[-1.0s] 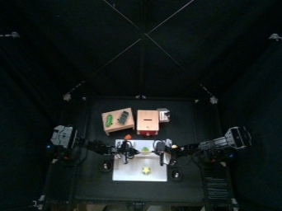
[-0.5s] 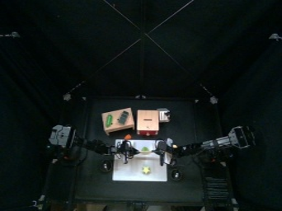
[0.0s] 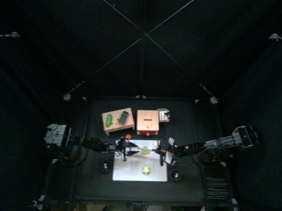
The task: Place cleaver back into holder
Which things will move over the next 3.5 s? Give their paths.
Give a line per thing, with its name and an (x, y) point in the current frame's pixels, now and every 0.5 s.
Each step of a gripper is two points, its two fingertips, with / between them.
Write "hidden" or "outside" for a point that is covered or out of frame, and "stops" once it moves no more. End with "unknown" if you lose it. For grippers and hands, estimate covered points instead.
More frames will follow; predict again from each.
wooden toy cleaver: (146, 149) (151, 142) (159, 128) (165, 120) stops
robot's left gripper: (138, 146)/(138, 154) (132, 135)/(133, 143) (126, 125)/(128, 133) (123, 125)/(125, 134) stops
robot's right gripper: (156, 154)/(157, 149) (161, 148)/(163, 144) (165, 134)/(169, 132) (170, 125)/(175, 124) (167, 122)/(172, 121) (167, 122)/(172, 122) (166, 120)/(171, 119) (166, 120)/(170, 119)

